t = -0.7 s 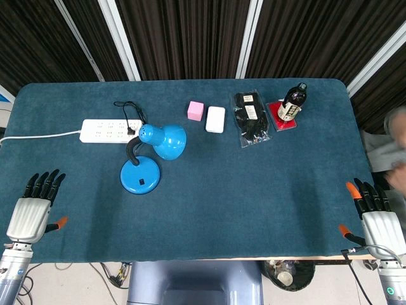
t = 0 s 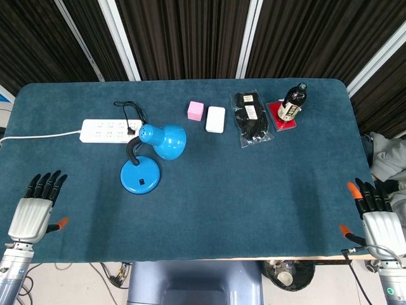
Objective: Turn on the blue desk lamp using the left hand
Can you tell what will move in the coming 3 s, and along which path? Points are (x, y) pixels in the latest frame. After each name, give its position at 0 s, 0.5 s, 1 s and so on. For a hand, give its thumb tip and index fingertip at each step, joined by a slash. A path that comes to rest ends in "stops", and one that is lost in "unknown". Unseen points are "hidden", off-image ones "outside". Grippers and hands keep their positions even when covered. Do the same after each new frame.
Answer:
left robot hand: (68, 218)/(67, 175) (86, 200)/(94, 170) (119, 206)/(128, 179) (130, 207)/(139, 182) (134, 207)/(143, 182) (134, 209)/(143, 181) (136, 205)/(144, 177)

